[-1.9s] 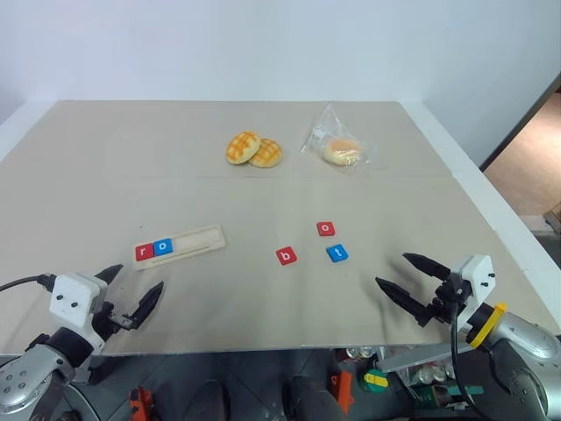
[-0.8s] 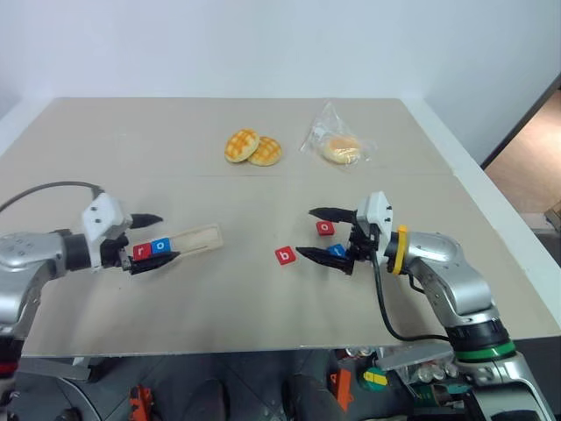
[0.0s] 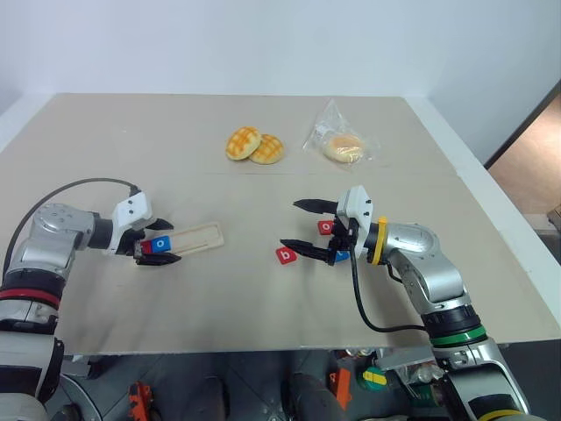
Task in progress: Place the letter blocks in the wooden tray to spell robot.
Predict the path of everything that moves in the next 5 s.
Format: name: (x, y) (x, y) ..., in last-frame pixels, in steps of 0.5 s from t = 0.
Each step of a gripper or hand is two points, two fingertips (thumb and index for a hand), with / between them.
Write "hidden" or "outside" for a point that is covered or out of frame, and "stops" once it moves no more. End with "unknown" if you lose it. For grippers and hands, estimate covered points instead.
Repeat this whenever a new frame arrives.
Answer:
wooden tray: (179, 246) (177, 243) (209, 258) (245, 252) (262, 245) (263, 244) (262, 245) (260, 244) stops
red letter r block: (144, 249) (142, 247) (174, 255) (211, 247) (229, 239) stops
blue letter o block: (161, 245) (160, 243) (192, 255) (229, 248) (246, 239) (248, 239) (246, 239) stops
red letter b block: (286, 255) (284, 253) (286, 253) (299, 253) (312, 252) (314, 251) (313, 251) (311, 250) (310, 249) (310, 244) (280, 237)
left gripper: (174, 228)/(182, 258) (174, 229)/(182, 256) (209, 242)/(208, 274) (246, 236)/(244, 268) (262, 228)/(261, 259) (263, 228)/(263, 258) (260, 227)/(261, 259) (253, 231)/(260, 264) (245, 235)/(258, 269) (240, 238)/(257, 271) (217, 230)/(237, 259)
right gripper: (292, 203)/(280, 240) (294, 204)/(282, 242) (296, 204)/(283, 242) (298, 203)/(285, 240) (299, 203)/(286, 240) (301, 205)/(288, 240) (304, 208)/(292, 241) (305, 220)/(297, 247) (307, 232)/(301, 253) (309, 235)/(305, 252) (278, 227)/(276, 245)

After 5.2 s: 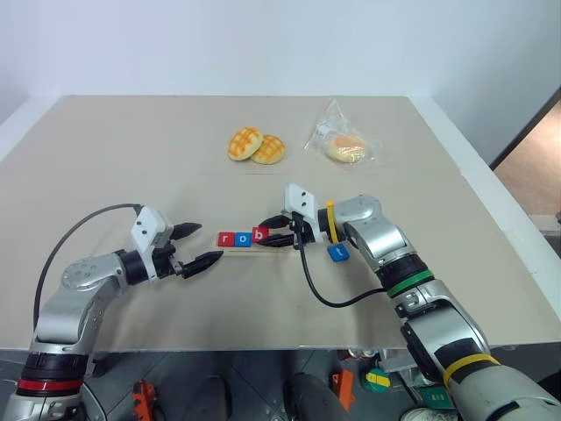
left gripper: (202, 225)/(224, 251) (200, 224)/(223, 250) (201, 224)/(225, 251) (207, 227)/(230, 255) (211, 228)/(233, 258) (238, 248)/(250, 289) (240, 247)/(253, 288) (242, 247)/(254, 288) (241, 248)/(254, 288) stops
right gripper: (258, 225)/(256, 243) (256, 228)/(254, 245) (256, 231)/(254, 247) (255, 228)/(253, 247) (256, 216)/(252, 249) (332, 186)/(311, 211) (336, 200)/(319, 226) (331, 206)/(320, 234) (329, 207)/(319, 236) (326, 209)/(317, 237) (324, 212)/(314, 238)

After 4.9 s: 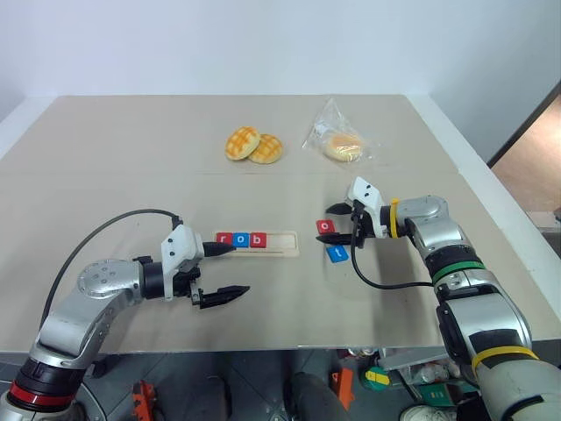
red letter o block: (326, 227) (326, 227) (325, 229) (310, 220) (283, 234) (279, 236) stops
left gripper: (237, 247)/(251, 287) (238, 242)/(254, 282) (238, 240)/(253, 278) (234, 237)/(250, 275) (231, 233)/(247, 271) (230, 233)/(246, 270) (229, 231)/(246, 267) (231, 226)/(249, 262) (231, 226)/(249, 262) (233, 229)/(250, 268) (231, 231)/(248, 269)
right gripper: (324, 211)/(315, 238) (323, 212)/(314, 237) (321, 220)/(312, 234) (306, 210)/(296, 225) (279, 225)/(271, 240) (274, 226)/(267, 243) (272, 230)/(264, 246) (271, 230)/(264, 246) (275, 222)/(260, 251) (280, 200)/(261, 226) (282, 227)/(277, 234)

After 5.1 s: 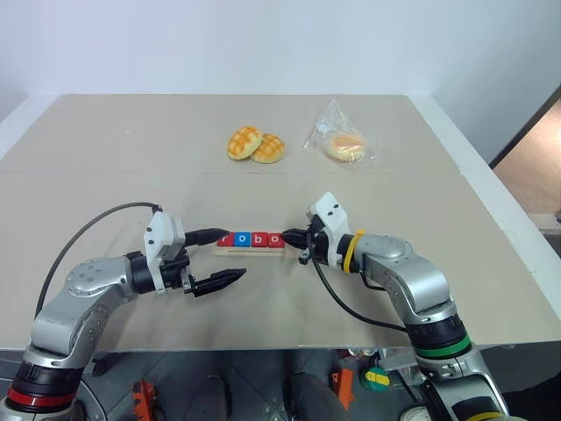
left gripper: (231, 232)/(247, 269) (230, 232)/(246, 269) (229, 232)/(245, 270) (228, 233)/(246, 271) (231, 236)/(248, 274) (237, 243)/(252, 283) (244, 249)/(255, 291) (249, 248)/(259, 291) (249, 243)/(262, 285) (250, 237)/(264, 279) (246, 236)/(262, 280)
right gripper: (282, 232)/(280, 236) (287, 243)/(285, 246) (277, 242)/(275, 246) (282, 240)/(280, 242) (293, 236)/(289, 242) (311, 230)/(302, 245) (329, 225)/(314, 249) (337, 237)/(320, 260) (340, 246)/(319, 258) (342, 254)/(319, 256) (348, 231)/(322, 252)

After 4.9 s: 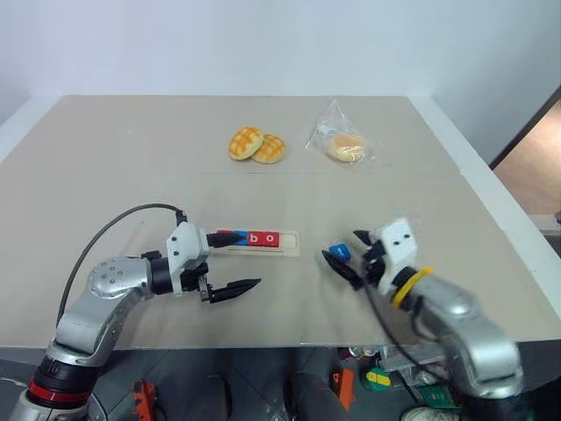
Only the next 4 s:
blue letter t block: (340, 253) (339, 253) (342, 254) (337, 261) (335, 262) (316, 254) (288, 239) stops
left gripper: (245, 237)/(261, 280) (249, 235)/(264, 279) (245, 239)/(260, 281) (245, 232)/(261, 274) (253, 244)/(264, 287) (245, 243)/(259, 284) (231, 237)/(250, 274) stops
right gripper: (352, 232)/(321, 250) (331, 228)/(327, 261) (334, 238)/(332, 272) (336, 252)/(330, 283) (335, 254)/(329, 272) (317, 245)/(311, 262) (288, 231)/(282, 248) stops
human hand: outside (2, 267)/(4, 257) (3, 289)/(6, 282) outside outside outside outside outside outside

